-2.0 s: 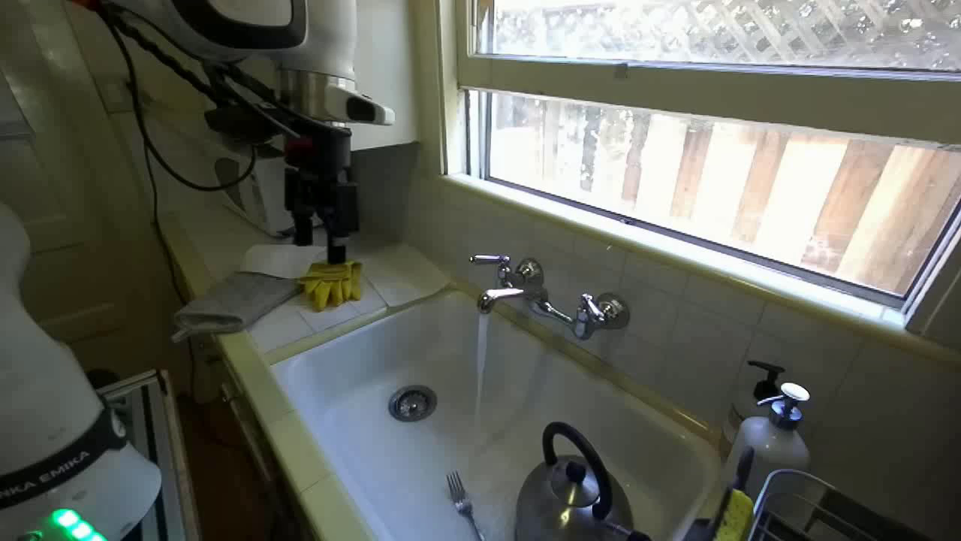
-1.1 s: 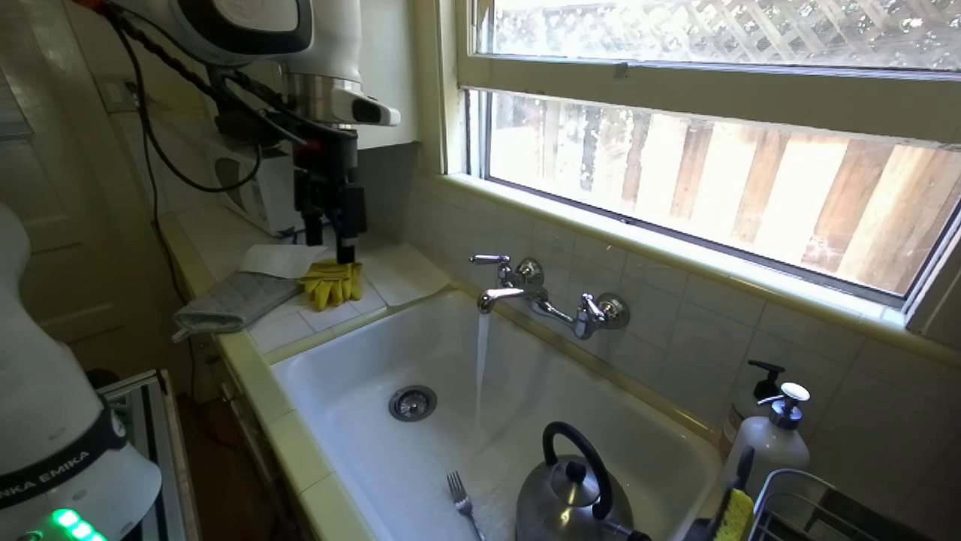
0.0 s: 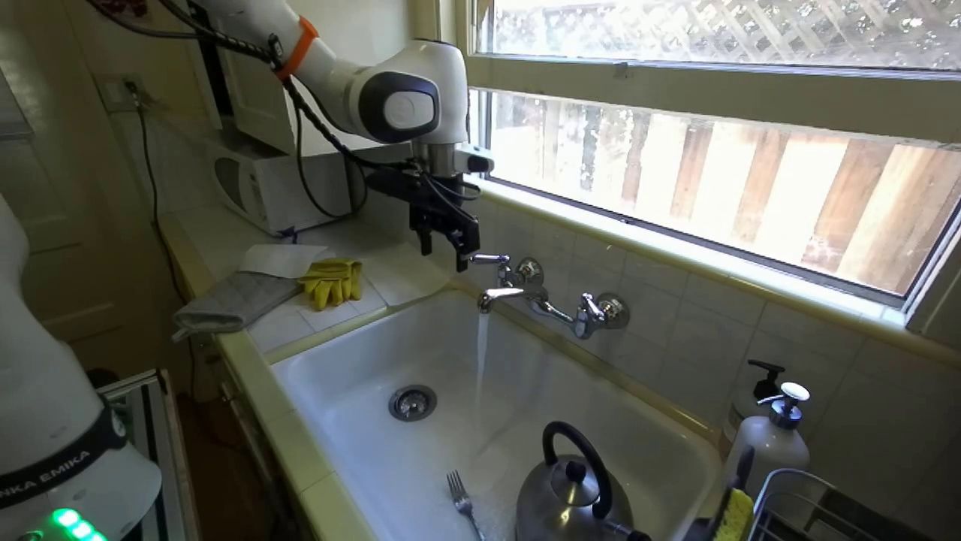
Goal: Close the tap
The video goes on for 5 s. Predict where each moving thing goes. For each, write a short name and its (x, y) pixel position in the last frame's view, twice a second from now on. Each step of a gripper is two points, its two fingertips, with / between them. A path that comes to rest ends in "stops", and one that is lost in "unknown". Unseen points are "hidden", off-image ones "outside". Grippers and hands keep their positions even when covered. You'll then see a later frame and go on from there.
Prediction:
gripper: (461, 271)/(428, 256) (473, 270)/(440, 256) (477, 266)/(444, 253) (482, 270)/(447, 259) (481, 270)/(445, 260) (482, 266)/(446, 258) (485, 263)/(452, 255) (485, 262)/(454, 253) (479, 259)/(445, 252) (480, 258)/(443, 249) (506, 273)/(468, 260)

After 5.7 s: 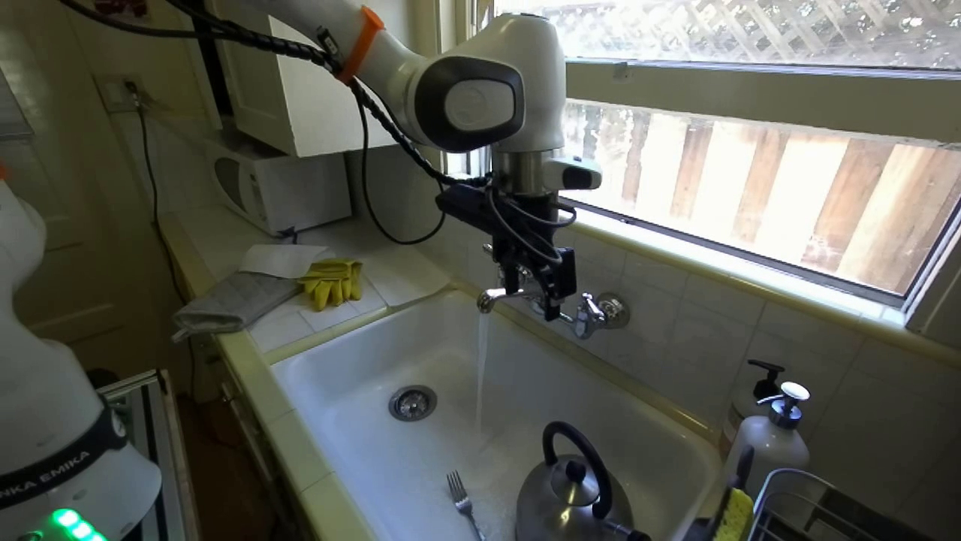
gripper: (551, 319)/(513, 295) (572, 339)/(535, 313) (569, 333)/(533, 310) (588, 341)/(554, 318) (615, 356)/(580, 331) (633, 360)/(597, 335) (647, 355)/(608, 329) (649, 355)/(608, 328) (647, 351)/(603, 326) (630, 337)/(584, 316) (587, 313)/(543, 294)

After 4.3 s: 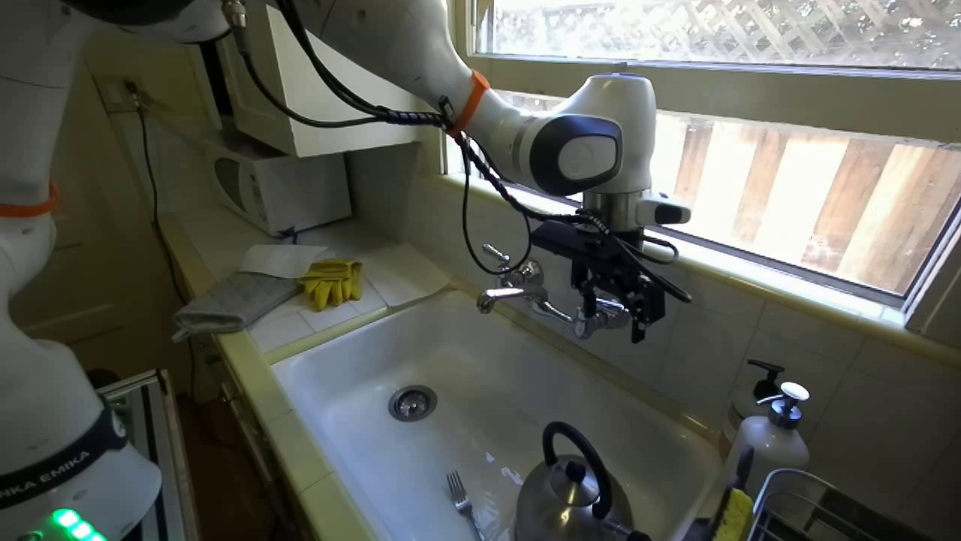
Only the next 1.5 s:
gripper: (637, 341)/(592, 319) (603, 323)/(558, 303) (555, 293)/(514, 275) (524, 265)/(485, 250)

